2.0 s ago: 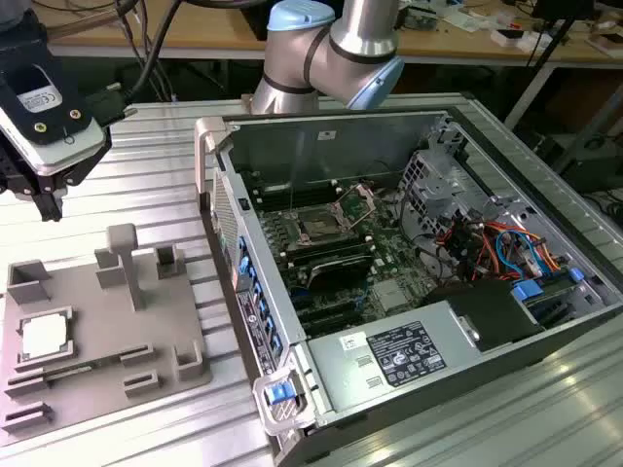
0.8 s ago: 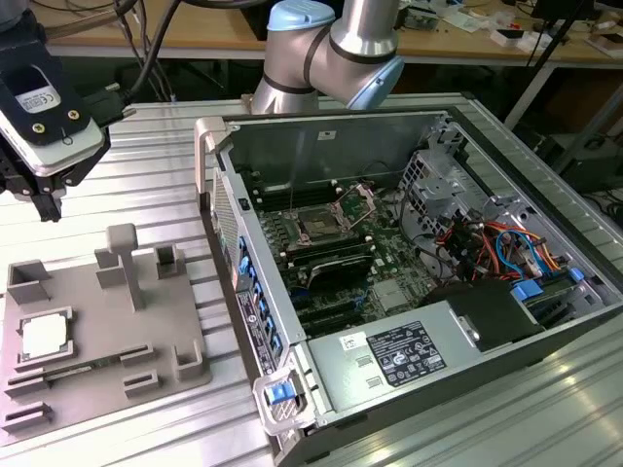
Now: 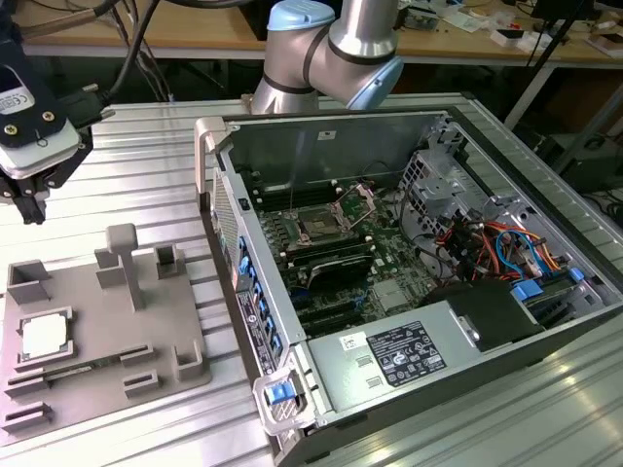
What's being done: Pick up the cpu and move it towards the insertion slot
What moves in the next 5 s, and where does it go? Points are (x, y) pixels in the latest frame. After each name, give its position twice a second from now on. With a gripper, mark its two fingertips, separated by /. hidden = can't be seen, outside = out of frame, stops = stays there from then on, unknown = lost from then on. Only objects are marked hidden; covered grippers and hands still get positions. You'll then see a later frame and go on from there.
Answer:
black robot gripper: (28, 224)/(40, 223) (16, 227)/(23, 224) (5, 229)/(7, 226) (0, 234)/(3, 228) (0, 239)/(10, 230) (0, 244)/(20, 234) (0, 253)/(25, 242) (0, 258)/(27, 247) stops

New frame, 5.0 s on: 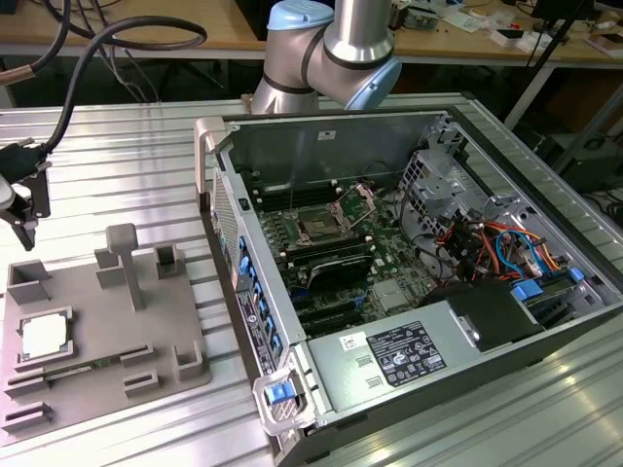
black robot gripper: (0, 261)/(29, 250) (0, 271)/(34, 260) (0, 281)/(38, 269) (0, 291)/(42, 279) (0, 300)/(46, 288) (0, 304)/(49, 292) (0, 306)/(50, 294) (0, 306)/(50, 294) (0, 307)/(50, 295) (0, 311)/(52, 299) (0, 317)/(56, 305)

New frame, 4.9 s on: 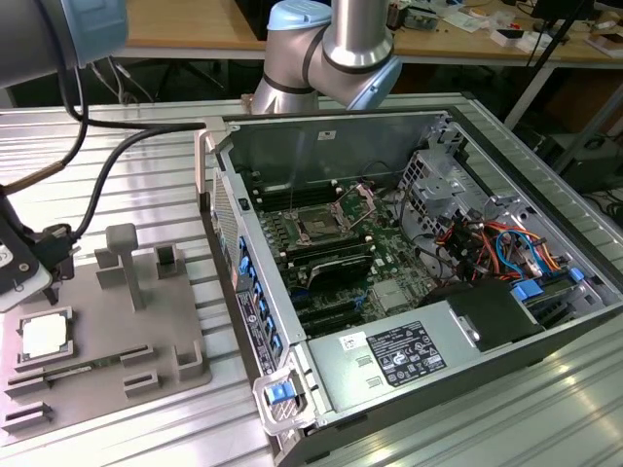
black robot gripper: (0, 315)/(55, 304) (2, 323)/(60, 310) (4, 328)/(64, 316) (7, 332)/(66, 319) (7, 332)/(66, 319) (7, 332)/(66, 319) (7, 332)/(66, 319) (8, 333)/(67, 320) (9, 334)/(68, 321) (10, 335)/(69, 323) (12, 338)/(71, 325)

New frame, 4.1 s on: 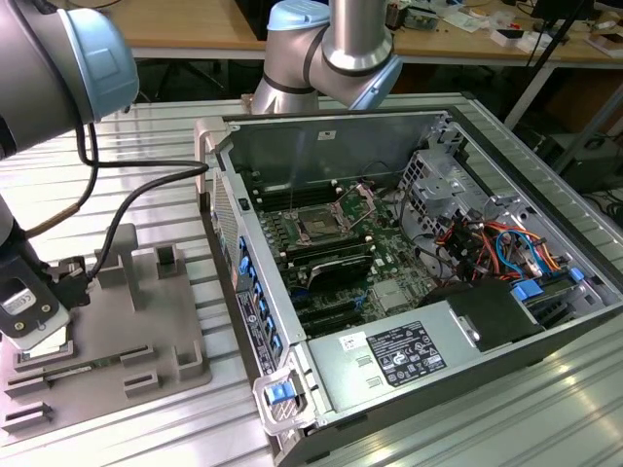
black robot gripper: (9, 334)/(68, 321) (10, 336)/(70, 323) (12, 338)/(71, 325) (14, 340)/(73, 328) (16, 342)/(74, 330) (17, 342)/(72, 330) stops

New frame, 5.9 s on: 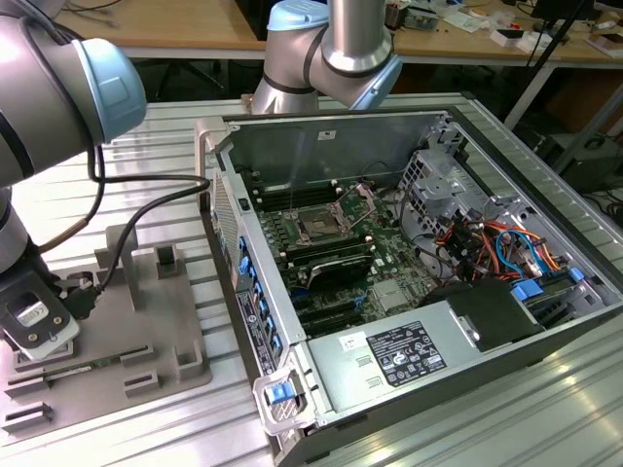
white CPU in gray carrier: (45, 335) (42, 331) (40, 329) (39, 328) (36, 324) (33, 320) (31, 318) (29, 316) (27, 313) (25, 311) (24, 309)
black robot gripper: (20, 340)/(69, 330) (18, 336)/(66, 326) (16, 334)/(65, 324) (15, 333)/(63, 323) (11, 328)/(61, 319) (7, 325)/(58, 315) (6, 322)/(56, 313) (4, 320)/(55, 311) (2, 318)/(53, 309) (0, 316)/(52, 306) (0, 313)/(50, 304)

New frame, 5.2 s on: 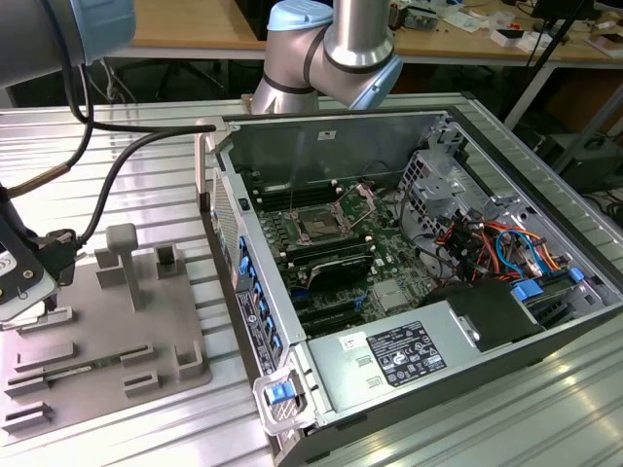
white CPU in gray carrier: (23, 307) (22, 306) (21, 305) (20, 304) (19, 303) (19, 302) (18, 301) (17, 300) (17, 299) (14, 294) (11, 290)
black robot gripper: (0, 312)/(50, 303) (0, 311)/(48, 301) (0, 310)/(47, 300) (0, 309)/(47, 299) (0, 308)/(46, 298) (0, 306)/(46, 297) (0, 305)/(45, 296) (0, 305)/(44, 295) (0, 304)/(44, 294) (0, 299)/(41, 289) (0, 295)/(39, 285)

